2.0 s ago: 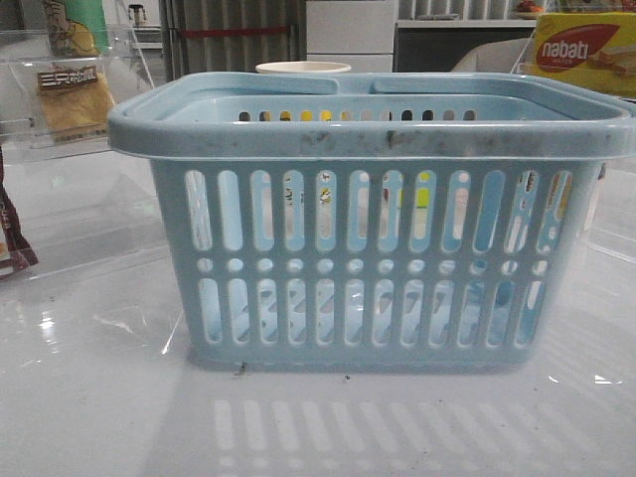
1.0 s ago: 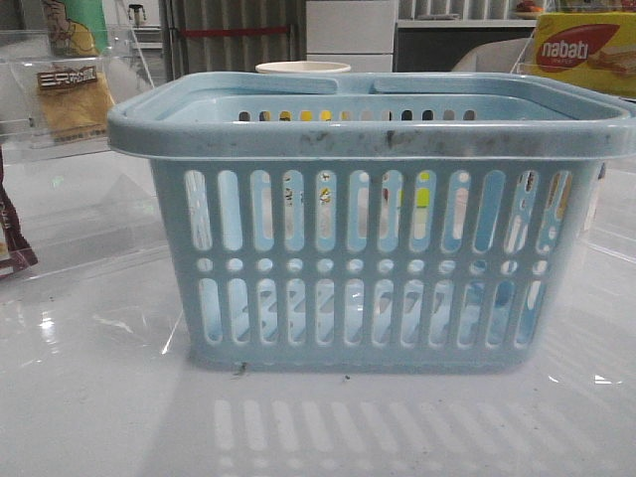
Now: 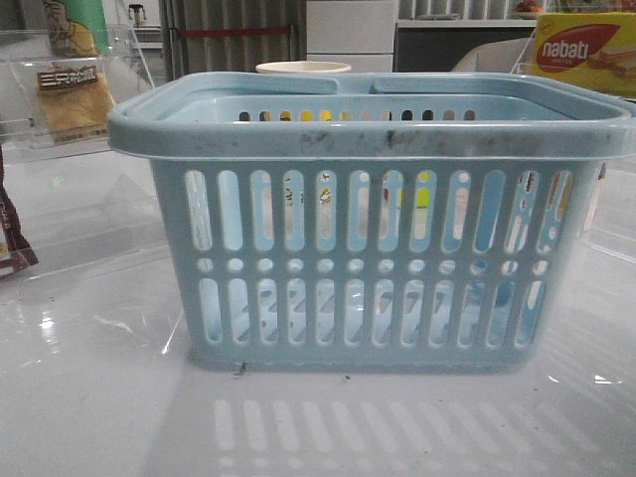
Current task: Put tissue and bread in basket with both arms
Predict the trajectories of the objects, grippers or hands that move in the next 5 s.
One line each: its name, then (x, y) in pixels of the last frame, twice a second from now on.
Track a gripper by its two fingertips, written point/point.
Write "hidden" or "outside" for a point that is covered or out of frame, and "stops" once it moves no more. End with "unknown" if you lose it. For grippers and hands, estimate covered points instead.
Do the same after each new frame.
black tissue pack: hidden hidden hidden hidden hidden hidden hidden (625, 4) (422, 51) (389, 164) (473, 276)
right gripper: outside outside outside outside outside outside outside outside (374, 58)/(423, 52) (359, 102)/(422, 98) (433, 32)/(505, 27)

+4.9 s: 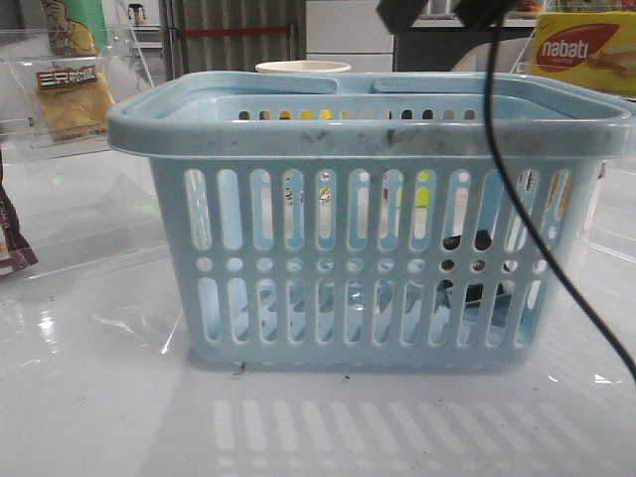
bread in clear wrapper: (73, 101) (73, 101) (73, 101) (73, 101) (73, 96) (73, 70) (66, 19) (225, 35) (306, 165) (326, 246) (328, 246)
left gripper: outside outside outside (62, 51)/(4, 67) (75, 60)/(17, 87) (62, 33)/(19, 49) outside outside (327, 78)/(278, 82) outside outside
right gripper: (395, 31)/(473, 29) (593, 37)/(634, 20) (611, 41)/(634, 22) stops

